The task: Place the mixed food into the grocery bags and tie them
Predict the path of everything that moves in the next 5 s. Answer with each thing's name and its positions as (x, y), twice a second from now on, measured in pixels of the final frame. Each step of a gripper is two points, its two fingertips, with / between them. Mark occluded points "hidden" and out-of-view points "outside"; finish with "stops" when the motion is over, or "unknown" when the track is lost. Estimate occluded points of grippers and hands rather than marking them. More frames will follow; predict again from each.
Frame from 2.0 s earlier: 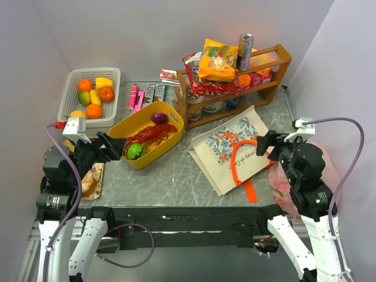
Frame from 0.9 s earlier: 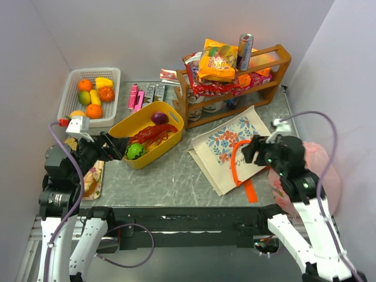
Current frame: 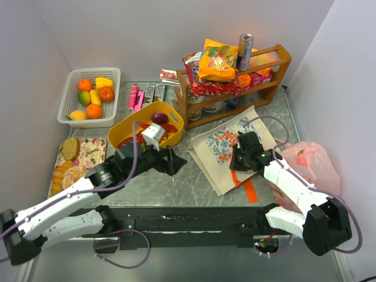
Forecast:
canvas tote bag with orange handles: (233, 150) (231, 146) (230, 142) (230, 140) (230, 142) (225, 148) (217, 154) (210, 153) (203, 148) (208, 153) (209, 154)
robot's left gripper: (171, 152)/(186, 160) (205, 157)/(220, 169) (228, 150)/(244, 164) (238, 154)/(239, 155) (227, 143)/(227, 143) (214, 145)/(214, 145) (207, 144)/(207, 144) (178, 138)/(178, 138) (176, 140)/(176, 140) (190, 138)/(190, 138) (188, 140)/(188, 140)
robot's right gripper: (231, 167)/(232, 167) (240, 139)/(240, 139) (239, 137)/(239, 137) (243, 134)/(243, 134) (248, 121)/(266, 120) (235, 140)/(242, 139) (214, 149)/(225, 148) (217, 160)/(232, 158) (220, 150)/(236, 147) (228, 82)/(248, 79) (221, 66)/(236, 63)

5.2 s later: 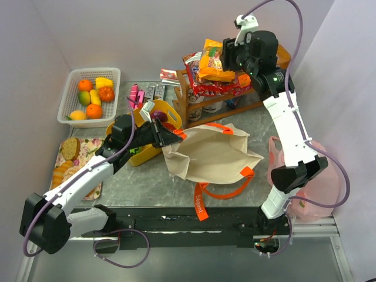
canvas tote bag with orange handles: (210, 155) (208, 151) (207, 149) (206, 147) (204, 144) (203, 144) (201, 143) stops
orange snack bag: (218, 61) (218, 61) (218, 60) (217, 60) (217, 64) (214, 88) (210, 113) (206, 133) (205, 149) stops
robot's left gripper: (182, 139)/(182, 139) (179, 135)/(179, 135) (176, 134)/(176, 134) (176, 131)/(176, 131) (176, 130)/(176, 130) (175, 127)/(175, 127) stops
robot's right gripper: (220, 57)/(232, 53) (215, 60)/(225, 56) (220, 56)/(220, 56) (219, 54)/(219, 54) (220, 51)/(220, 51) (221, 72)/(221, 72) (214, 111)/(214, 111) (201, 121)/(205, 119) (205, 98)/(223, 88) (184, 70)/(203, 62) (189, 76)/(205, 69)

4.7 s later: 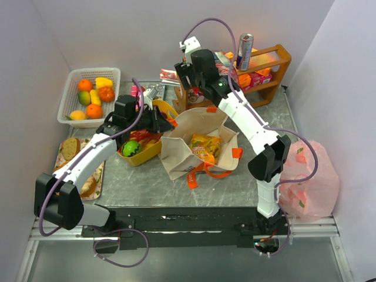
red snack bag: (211, 74) (214, 70) (207, 71) (206, 104) (208, 143) (200, 140) (200, 143) (200, 144) (201, 146) (201, 146) (204, 144)
robot's right gripper: (186, 78)/(203, 69) (197, 73)/(201, 71) (198, 68)/(198, 68) (207, 92)/(207, 92) (205, 130)/(205, 130) (194, 123)/(194, 123) (191, 128)/(209, 121) (223, 157)/(236, 157) (224, 165)/(236, 168) (231, 164)/(242, 166) (228, 164)/(228, 164)

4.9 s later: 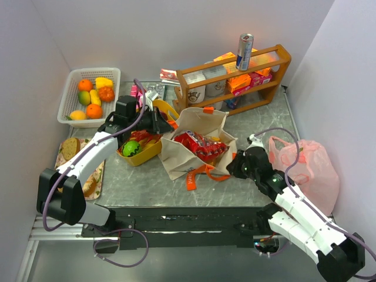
canvas tote bag with orange handles: (198, 144) (209, 146) (211, 146) (215, 153) stops
orange snack bag: (206, 150) (224, 146) (222, 149) (223, 154) (225, 156) stops
red snack bag: (201, 146) (211, 139) (213, 146) (213, 150) (214, 152) stops
silver and blue drink can: (244, 52) (244, 52) (244, 52) (244, 52) (244, 52) (244, 52) (244, 52) (244, 52) (245, 53) (245, 72) (224, 115)
robot's left gripper: (174, 130)/(174, 130) (174, 128)/(174, 128) (187, 134)/(187, 134) (185, 135)/(185, 135) (184, 135)/(184, 135) stops
robot's right gripper: (227, 167)/(230, 167) (241, 144)/(241, 144) (240, 149)/(240, 149) (234, 148)/(247, 148) (240, 95)/(258, 94) (235, 69)/(251, 68) (236, 63)/(252, 60) (234, 57)/(248, 54) (236, 57)/(247, 54) (234, 67)/(248, 62) (209, 126)/(220, 120)

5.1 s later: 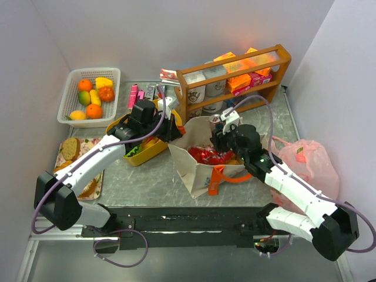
canvas tote bag with orange handles: (216, 155) (215, 154) (215, 154) (215, 155) (215, 155) (223, 149) (232, 137) (240, 127) stops
orange snack bag: (226, 157) (226, 158) (227, 158) (229, 157) (229, 157) (231, 155) (242, 145) (250, 137) stops
red snack bag: (212, 155) (213, 157) (215, 157) (216, 158) (216, 158) (220, 156) (231, 144) (240, 135) stops
silver and blue drink can: (216, 130) (216, 133) hidden (210, 143) (210, 143) (215, 141) (226, 130) (236, 122) stops
robot's left gripper: (181, 134)/(181, 134) (180, 134)/(180, 134) (180, 134)/(180, 134) (180, 135)/(180, 135) (180, 134)/(180, 134) (198, 124)/(198, 124) (215, 104)/(215, 104) (209, 96)/(225, 103) (201, 74)/(219, 85) (160, 101)/(177, 109) (156, 114)/(173, 122)
robot's right gripper: (211, 137)/(222, 131) (217, 135)/(228, 130) (217, 142)/(231, 136) (217, 127)/(236, 116) (228, 125)/(246, 117) (250, 119)/(250, 119) (273, 101)/(273, 101) (272, 94)/(295, 96) (289, 138)/(309, 151) (281, 154)/(299, 167) (271, 158)/(290, 167)

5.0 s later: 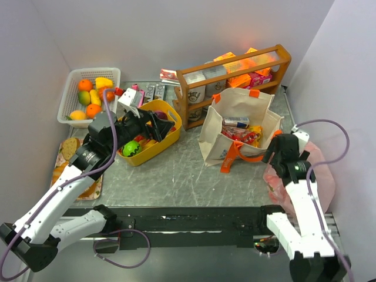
pink plastic bag: (299, 181) (300, 182) (314, 143) (249, 106) (195, 132) (195, 135) (196, 133) (198, 132) (193, 146) (196, 150) (170, 180)
robot's left gripper: (156, 114)/(173, 122) (155, 115)/(172, 124) (154, 118)/(170, 128) (147, 113)/(164, 123) (120, 118)/(140, 133) (143, 144)/(158, 158) (140, 138)/(156, 152) (150, 145)/(151, 145) (153, 152)/(153, 152) (156, 161)/(156, 161) (141, 154)/(141, 154)
robot's right gripper: (271, 158)/(290, 167) (281, 166)/(288, 169) (331, 128)/(331, 128) (257, 93)/(257, 93) (215, 117)/(215, 117) (218, 119)/(218, 119) (224, 116)/(224, 116) (224, 115)/(224, 115) (202, 128)/(208, 126) (219, 113)/(233, 107) (234, 131)/(239, 122)

